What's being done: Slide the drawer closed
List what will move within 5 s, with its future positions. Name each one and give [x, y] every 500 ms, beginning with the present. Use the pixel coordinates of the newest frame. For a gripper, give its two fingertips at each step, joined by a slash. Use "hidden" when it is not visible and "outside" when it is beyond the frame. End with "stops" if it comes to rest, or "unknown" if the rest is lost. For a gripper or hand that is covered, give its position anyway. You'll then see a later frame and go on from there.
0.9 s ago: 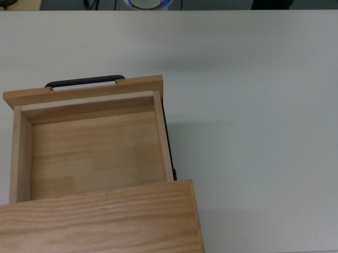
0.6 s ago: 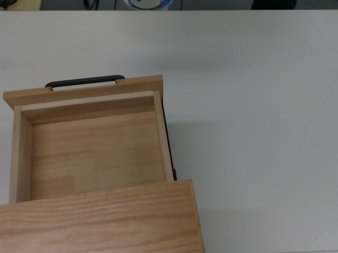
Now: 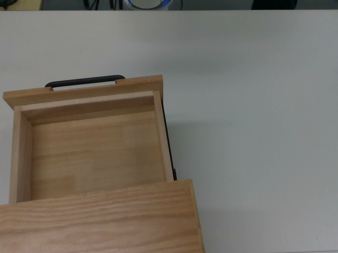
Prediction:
wooden drawer with black handle: [91, 144] [91, 144] [91, 144] [93, 178] [96, 218] [98, 246] stops
gripper: [113, 7]/[121, 7] [113, 37]/[113, 37] [112, 78]/[112, 78] [112, 105]/[112, 105] [119, 150]/[120, 150] [125, 187]/[126, 187] [126, 186]/[126, 186] [130, 108]/[130, 108] [125, 14]/[131, 14] outside outside

